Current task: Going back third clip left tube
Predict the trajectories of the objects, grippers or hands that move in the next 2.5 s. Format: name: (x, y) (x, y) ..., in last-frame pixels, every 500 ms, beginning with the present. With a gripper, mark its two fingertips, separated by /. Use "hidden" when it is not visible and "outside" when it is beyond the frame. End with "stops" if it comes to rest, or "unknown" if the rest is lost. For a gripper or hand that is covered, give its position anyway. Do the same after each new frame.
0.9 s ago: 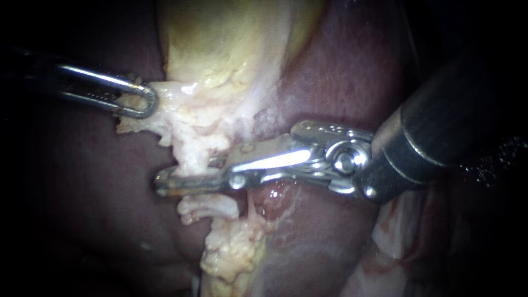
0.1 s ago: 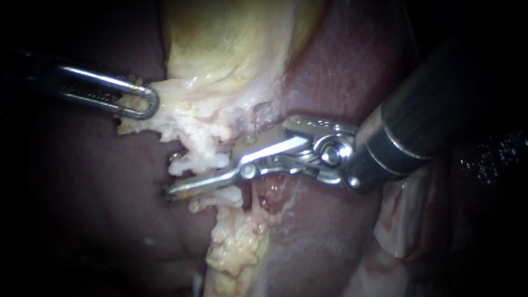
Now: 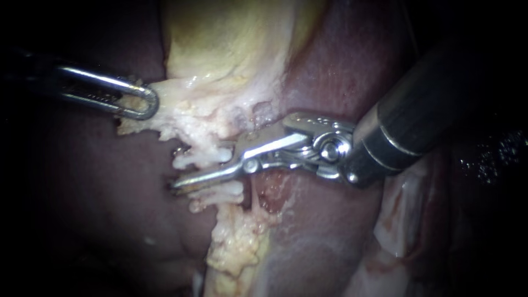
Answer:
yellow-green gallbladder: (232, 61) (231, 61) (230, 62) (230, 62) (239, 63) (245, 64)
pale cystic duct: (212, 179) (213, 177) (213, 179) (214, 179) (226, 180) (238, 181)
white surgical clip: (203, 159) (205, 154) (204, 166) (205, 167) (222, 165) (233, 163)
white surgical clip: (216, 191) (218, 189) (215, 191) (215, 191) (225, 193) (233, 196)
white surgical clip: (216, 199) (218, 197) (215, 200) (215, 200) (225, 202) (232, 205)
left gripper: (158, 104)/(153, 99) (158, 105)/(153, 100) (156, 105)/(152, 100) (156, 106)/(152, 101) (176, 111)/(172, 106) (196, 120)/(192, 114)
right gripper: (172, 189)/(175, 153) (186, 179)/(190, 141) (245, 191)/(248, 146) (298, 205)/(294, 153) (320, 197)/(314, 144) (321, 200)/(315, 145)

